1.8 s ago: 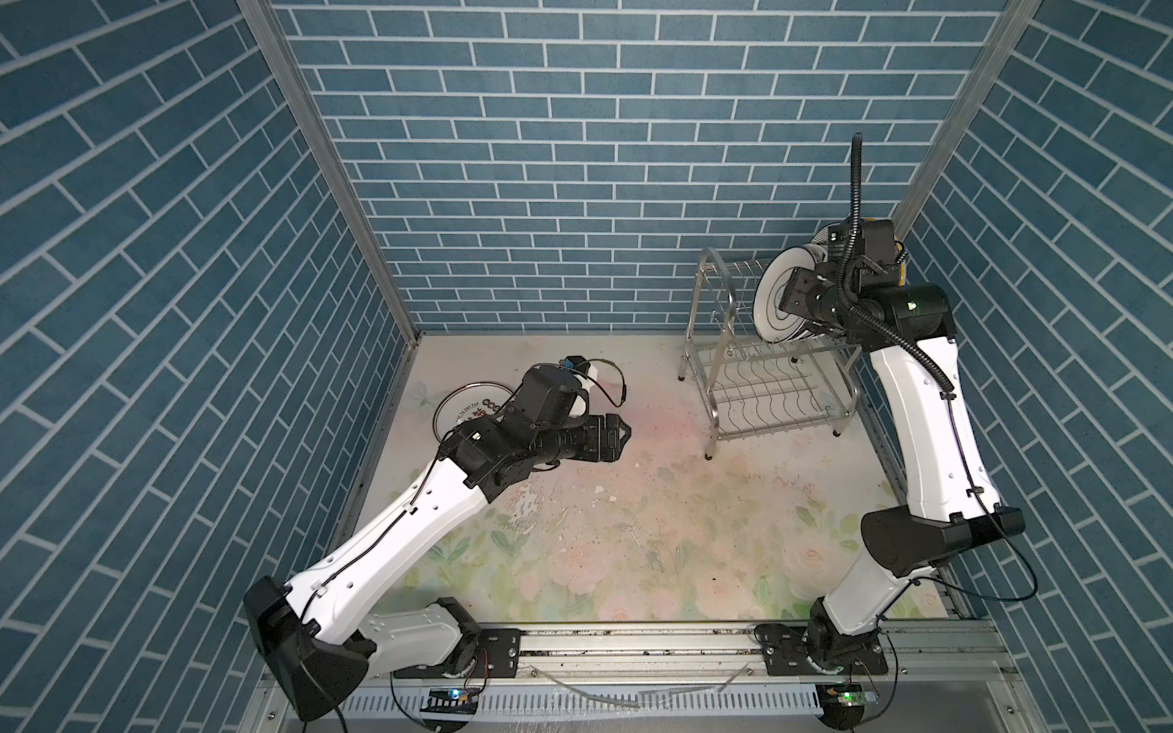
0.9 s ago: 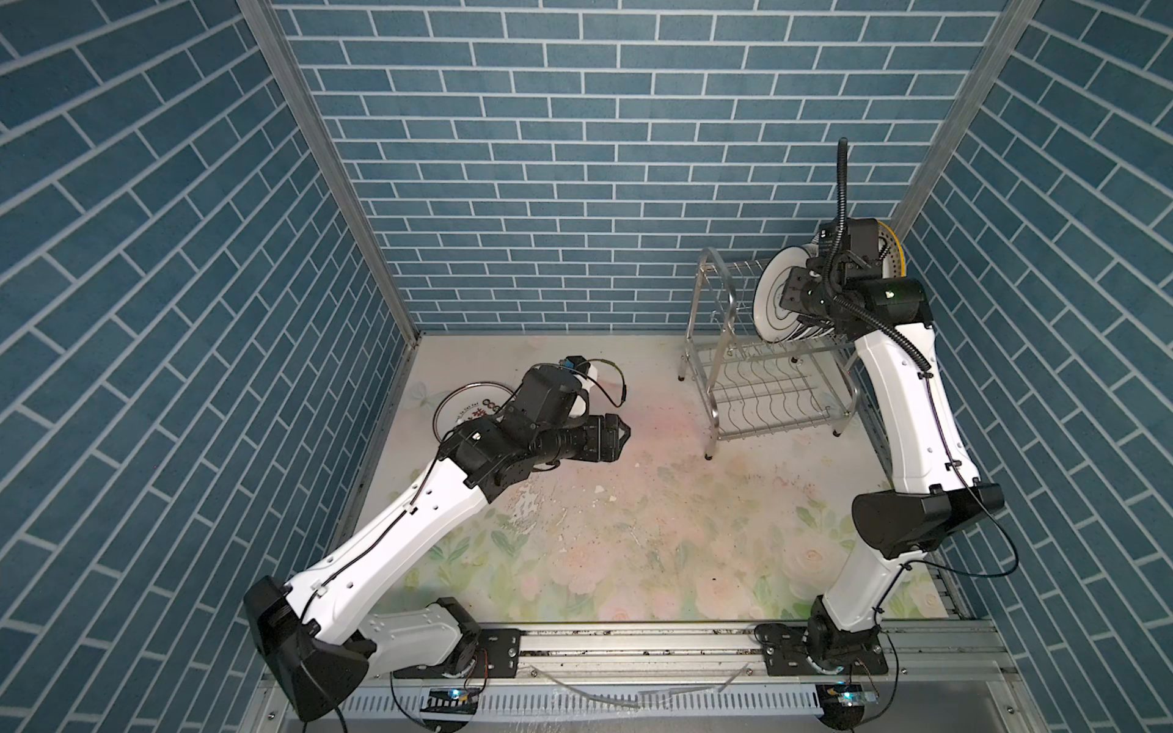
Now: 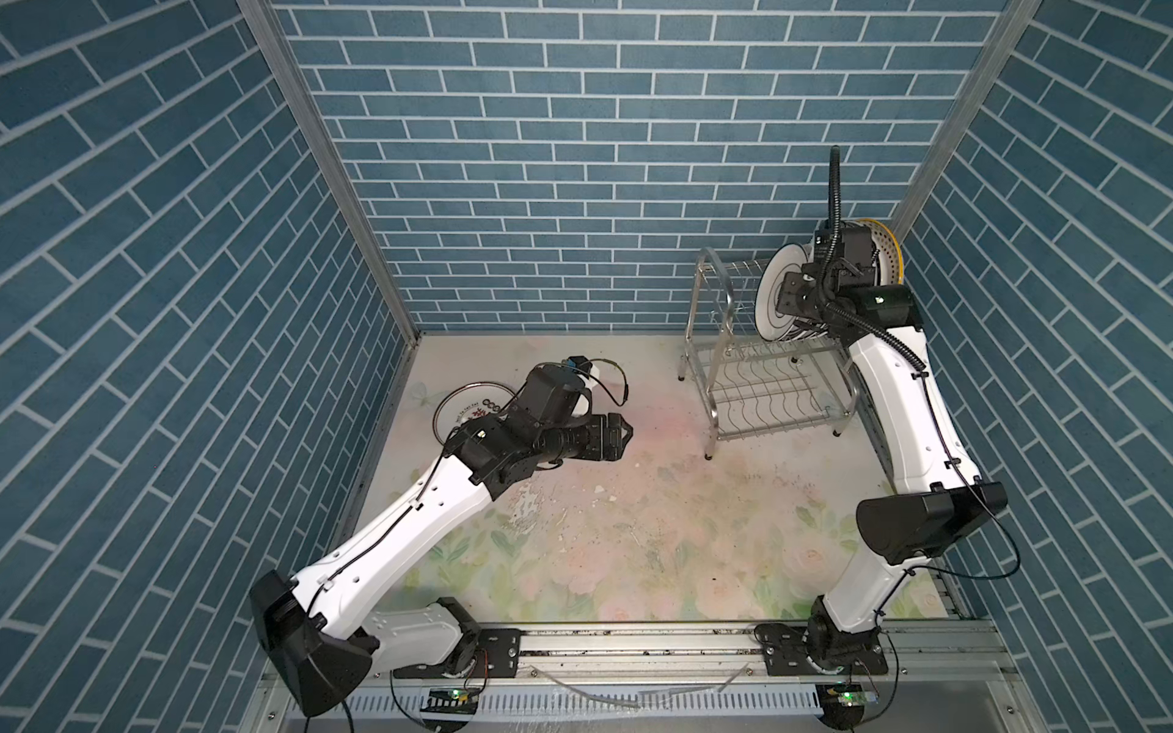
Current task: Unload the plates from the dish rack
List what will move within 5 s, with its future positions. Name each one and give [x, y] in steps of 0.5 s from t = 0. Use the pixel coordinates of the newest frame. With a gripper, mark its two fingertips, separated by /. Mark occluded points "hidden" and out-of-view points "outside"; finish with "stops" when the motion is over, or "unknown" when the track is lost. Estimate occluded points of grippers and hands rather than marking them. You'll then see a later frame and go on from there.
white plate with thin dark rim and emblem: [784, 293] [792, 282] [812, 306] [847, 384] [827, 442] [722, 469] [656, 461] [628, 446] [613, 440] [583, 430] [541, 418]
left gripper: [632, 429]/[629, 442] [621, 429]/[617, 442] [610, 438]/[606, 450] [600, 461]/[595, 472] [600, 475]/[593, 486] [615, 477]/[605, 488] [619, 472]/[609, 483] [609, 463]/[601, 474] [595, 456]/[588, 465] [565, 447]/[559, 456] [524, 438]/[519, 447]
right gripper: [783, 295]/[790, 295] [791, 289]/[798, 290] [812, 317]/[819, 321] [854, 395]/[861, 403] [838, 450]/[844, 461] [734, 472]/[741, 481] [670, 463]/[676, 472] [642, 446]/[648, 456] [628, 441]/[633, 450] [620, 439]/[627, 450] [616, 438]/[625, 453]

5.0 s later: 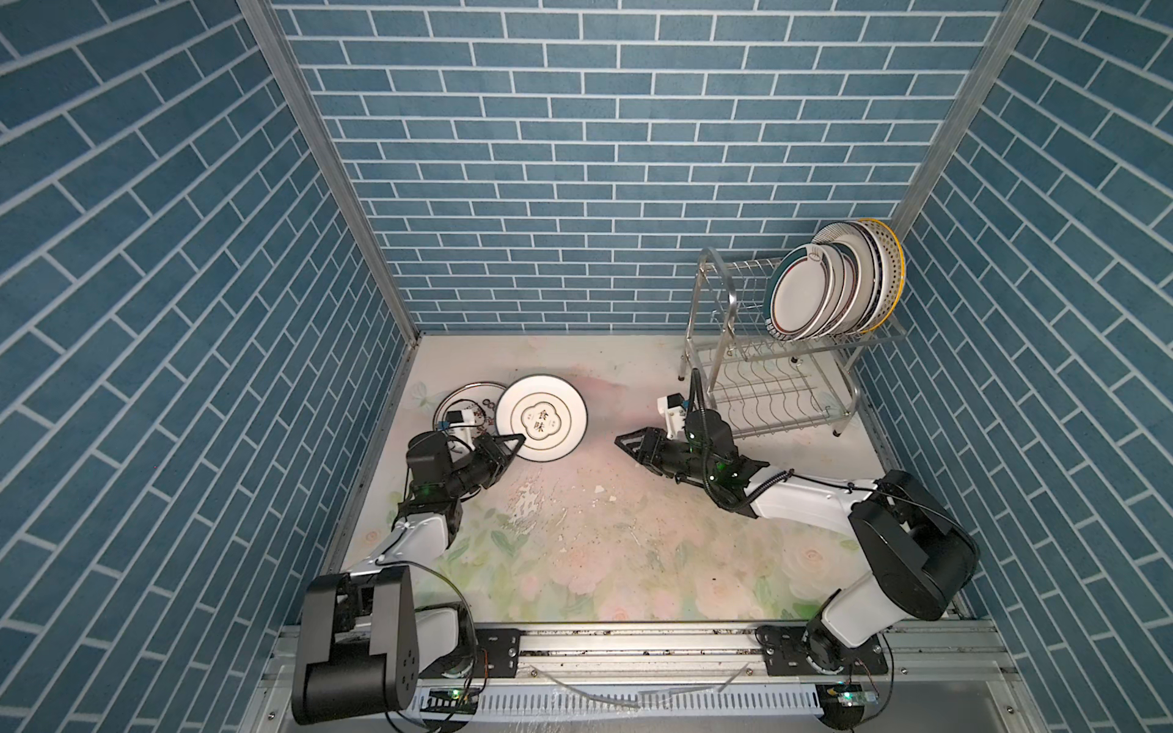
white plate with thin dark rim and emblem: [541, 418] [478, 408] [475, 413] [477, 415] [478, 416] [478, 418] stops
left gripper: [524, 438]/[519, 447] [469, 429]/[466, 438] [466, 431]/[462, 440] [468, 429]/[464, 442] [472, 423]/[465, 440] [479, 419]/[467, 439] [484, 420]/[469, 438] [495, 403]/[484, 421] [506, 385]/[500, 404] [605, 411]/[600, 426] [617, 424]/[611, 438]
right gripper: [616, 438]/[625, 453] [633, 451]/[641, 462] [643, 457]/[650, 468] [645, 458]/[653, 469] [646, 458]/[653, 469] [650, 457]/[656, 468] [667, 451]/[673, 463] [724, 404]/[730, 422] [781, 358]/[788, 381] [803, 319]/[811, 338] [788, 312]/[802, 322]

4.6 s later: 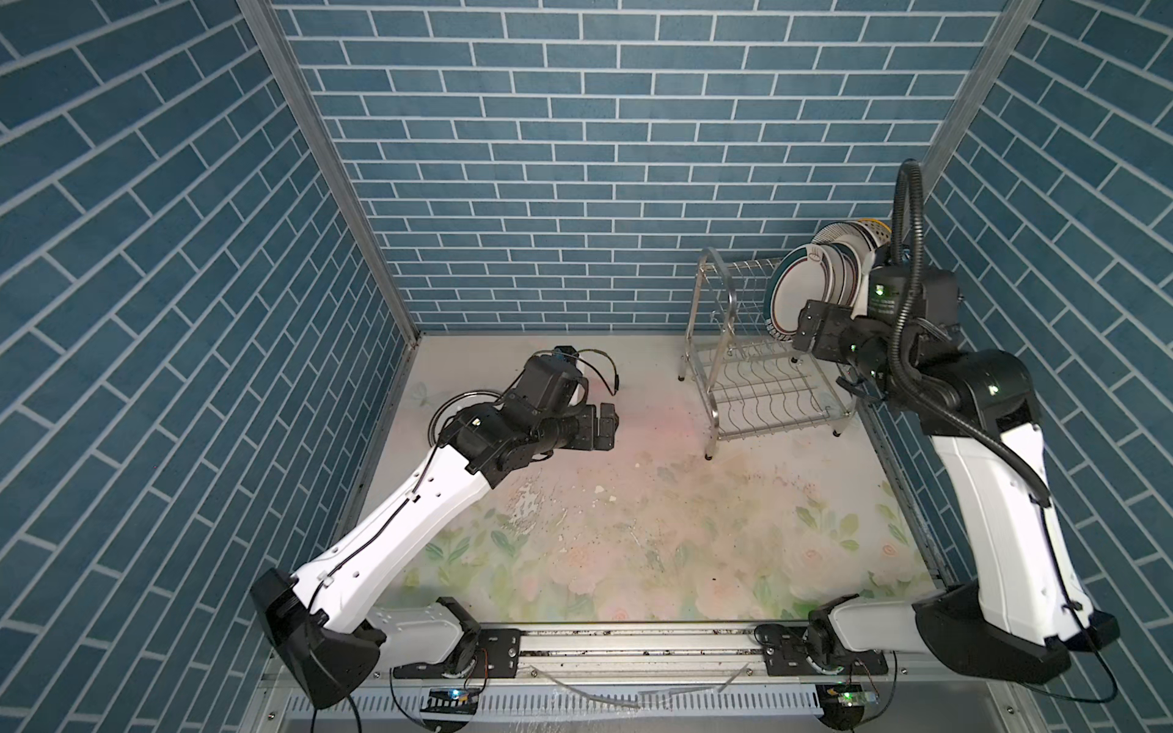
white plate with green and red rim: [801, 293] [801, 293] [801, 293] [800, 293] [798, 293] [797, 293] [796, 292] [797, 289] [814, 276] [843, 300] [845, 402]
left gripper: [618, 418]/[612, 432] [617, 424]/[611, 439] [612, 430]/[606, 444] [607, 431]/[602, 445] [606, 431]/[600, 445] [604, 432]/[599, 446] [604, 434]/[598, 448] [603, 438]/[598, 450] [601, 442]/[595, 455] [594, 450]/[589, 463] [587, 468]/[582, 480]
right gripper: [797, 317]/[806, 334] [786, 312]/[801, 320] [779, 306]/[797, 309] [783, 304]/[801, 307] [789, 303]/[806, 305] [790, 305]/[805, 307] [788, 311]/[799, 313] [788, 314]/[796, 315] [805, 308]/[813, 312] [837, 336]/[844, 343] [843, 429]/[849, 439]

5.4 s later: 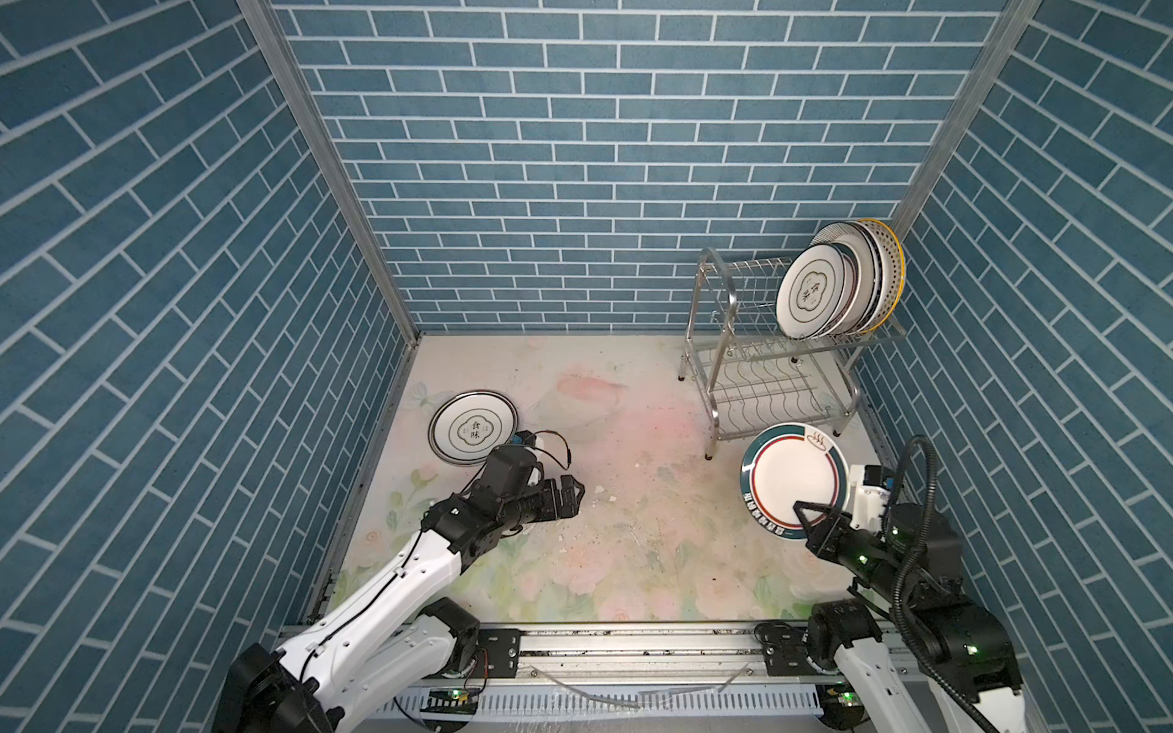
white plate with green and red rim: [794, 480] [737, 491] [694, 473] [650, 454] [621, 437] [607, 422] [597, 419] [562, 420] [510, 419] [477, 418] [475, 418]
left gripper: [585, 487]/[579, 500] [599, 496]/[591, 507] [604, 482]/[596, 494] [610, 467]/[601, 482] [604, 451]/[596, 465] [587, 436]/[581, 448] [571, 432]/[566, 442] [538, 432]/[533, 442] [492, 432]/[488, 442] [462, 432]/[459, 442] [460, 432]/[456, 442]
right gripper: [794, 504]/[801, 513] [739, 511]/[747, 520] [698, 491]/[705, 500] [656, 472]/[664, 479] [628, 454]/[635, 461] [613, 438]/[620, 447] [605, 435]/[616, 447] [611, 442]/[623, 455] [624, 451]/[635, 463] [633, 456]/[642, 467] [636, 456]/[644, 467]

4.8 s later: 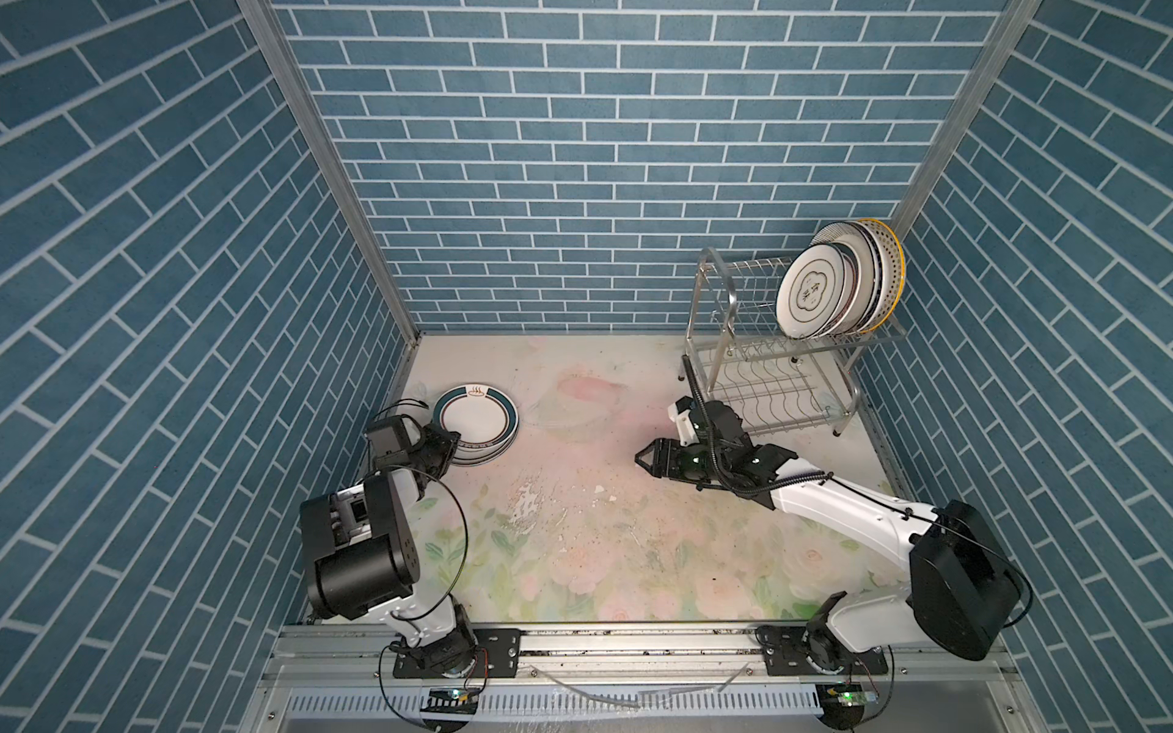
left gripper: [460, 432]/[456, 442] [460, 431]/[456, 442] [466, 434]/[462, 443] [464, 426]/[458, 445] [464, 422]/[454, 445] [466, 422]/[453, 445] [468, 428]/[453, 448] [472, 428]/[457, 446] [491, 419]/[482, 435] [532, 423]/[524, 440] [588, 431]/[582, 448]
right gripper: [634, 456]/[643, 467] [638, 456]/[645, 467] [640, 458]/[647, 469] [640, 457]/[647, 468] [640, 456]/[647, 467] [640, 457]/[647, 468] [640, 458]/[647, 469] [645, 456]/[653, 467] [681, 437]/[688, 451] [741, 393]/[749, 414] [774, 350]/[784, 366]

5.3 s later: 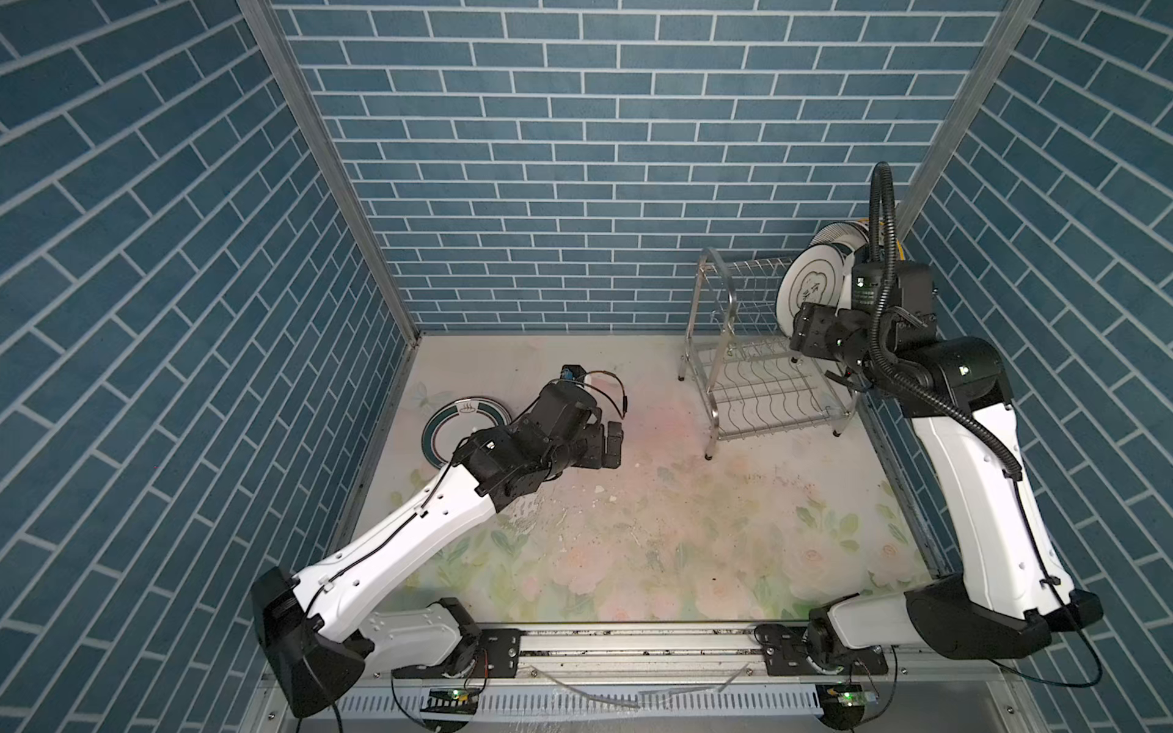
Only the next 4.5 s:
white plate with thin dark rim and emblem: [812, 291] [812, 291] [812, 291] [812, 291] [808, 290] [804, 290] [804, 286] [810, 282] [857, 324] [903, 366]
left gripper: [621, 436]/[616, 453] [621, 438]/[616, 455] [621, 440]/[616, 457] [620, 443]/[615, 459] [618, 443]/[613, 460] [616, 445]/[611, 461] [614, 445]/[609, 462] [612, 449]/[607, 465] [610, 454]/[604, 470] [607, 459]/[602, 474]
right gripper: [794, 324]/[805, 337] [796, 317]/[810, 326] [798, 309]/[814, 315] [800, 302]/[819, 305] [798, 302]/[815, 304] [794, 307]/[805, 309] [795, 308]/[803, 310] [799, 308]/[806, 310] [847, 349]/[853, 355] [894, 389]/[900, 400]

